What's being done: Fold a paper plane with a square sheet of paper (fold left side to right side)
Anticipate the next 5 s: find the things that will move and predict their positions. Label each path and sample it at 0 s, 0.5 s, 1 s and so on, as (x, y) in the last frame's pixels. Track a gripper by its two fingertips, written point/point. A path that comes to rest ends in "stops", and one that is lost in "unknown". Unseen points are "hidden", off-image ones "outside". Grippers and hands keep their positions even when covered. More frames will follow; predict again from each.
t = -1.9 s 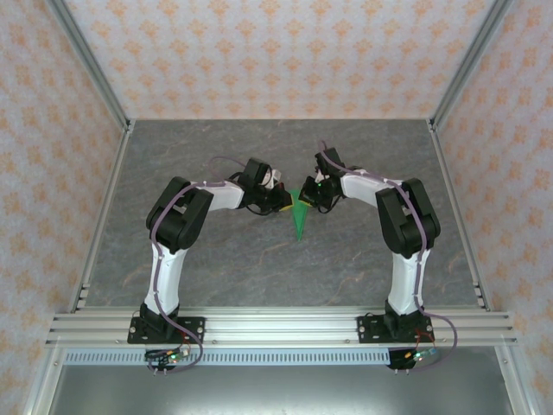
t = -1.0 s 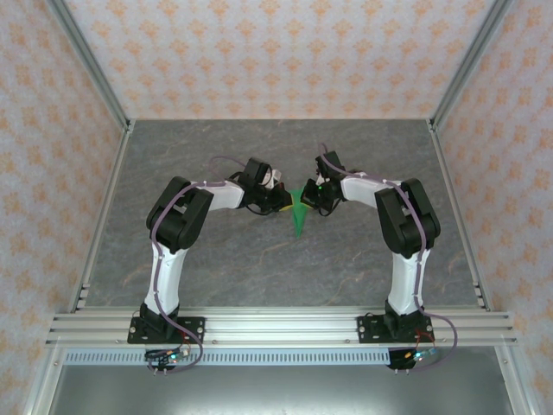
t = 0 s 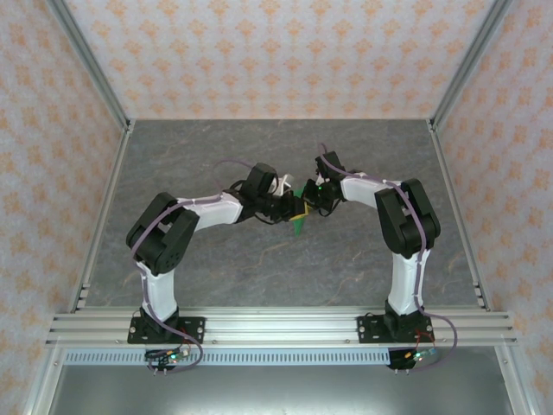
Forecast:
robot's left gripper: (306, 214)/(308, 212) (303, 223)/(304, 222) (302, 227)/(303, 226) stops
robot's right gripper: (304, 203)/(304, 203) (304, 203)/(304, 203) (304, 203)/(304, 203) (306, 201)/(307, 201) (302, 211)/(303, 211) (298, 211)/(299, 212) (300, 212)/(300, 212) (302, 208)/(302, 209) (304, 201)/(305, 202) (307, 195)/(308, 195) (314, 184)/(315, 185)

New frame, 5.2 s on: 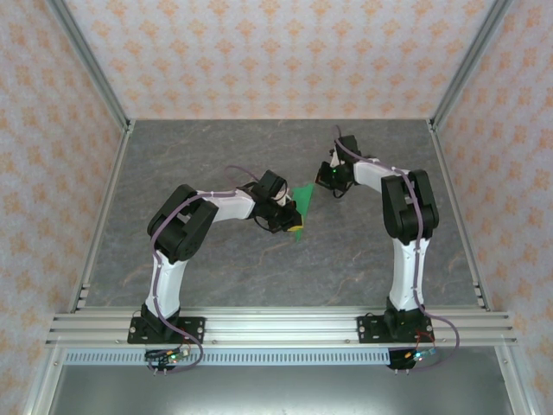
robot's left gripper: (301, 228)/(301, 228) (301, 228)/(302, 228) (301, 228)/(301, 228) (300, 230)/(300, 230) (305, 232)/(306, 231) (304, 238)/(306, 237) (302, 234)/(303, 234) (299, 236)/(301, 236) (299, 237)/(300, 237) (298, 238)/(299, 238) (296, 241)/(296, 241)
robot's right gripper: (318, 182)/(318, 182) (306, 194)/(307, 194) (304, 201)/(305, 201) stops

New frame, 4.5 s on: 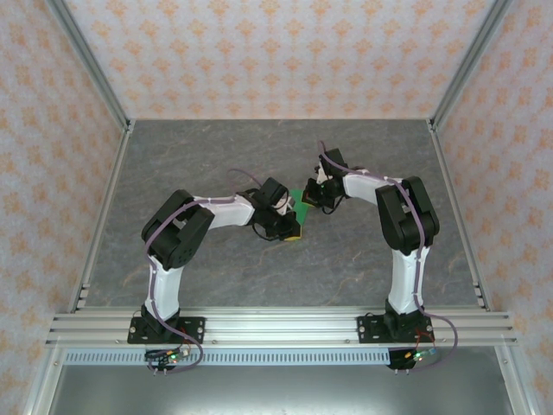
green paper plane: (299, 208) (299, 208) (299, 208) (299, 208) (299, 208) (300, 208) (301, 206) (293, 209) (286, 212) (281, 215) (285, 217)
robot's left gripper: (298, 238)/(299, 238) (296, 241)/(296, 241) (290, 243)/(291, 243) (302, 228)/(303, 227) (299, 237)/(300, 237) (291, 248)/(292, 248) (272, 206)/(274, 206) (238, 194)/(258, 189) (219, 188)/(249, 184) (213, 189)/(244, 184) (208, 188)/(239, 183)
robot's right gripper: (304, 202)/(305, 202) (304, 202)/(305, 202) (304, 202)/(305, 203) (304, 202)/(305, 203) (304, 202)/(305, 203) (304, 202)/(304, 202) (306, 176)/(321, 180) (299, 206)/(312, 209) (296, 209)/(296, 209) (294, 220)/(297, 221) (295, 214)/(310, 214)

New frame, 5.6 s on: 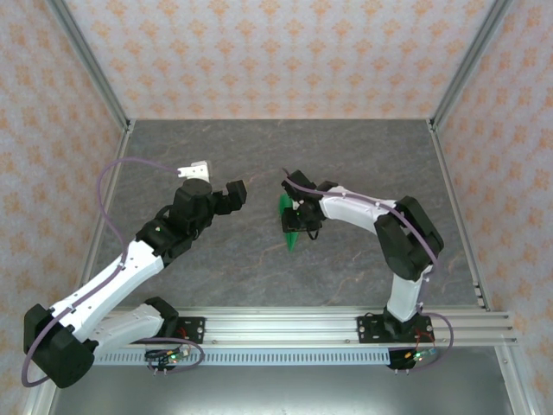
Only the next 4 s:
green paper plane: (289, 220) (290, 206) (295, 190) (301, 188) stops
robot's left gripper: (207, 188)/(238, 183) (206, 188)/(238, 184) (205, 190)/(237, 186) (204, 190)/(236, 187) (205, 191)/(237, 188) (196, 186)/(228, 180) (144, 199)/(174, 183) (146, 206)/(177, 195) (161, 199)/(191, 194)
robot's right gripper: (288, 228)/(300, 227) (288, 225)/(289, 225) (299, 189)/(299, 189) (299, 196)/(303, 195) (298, 198)/(306, 197) (303, 178)/(326, 175) (372, 186)/(403, 194) (377, 190)/(406, 198) (375, 191)/(404, 198)

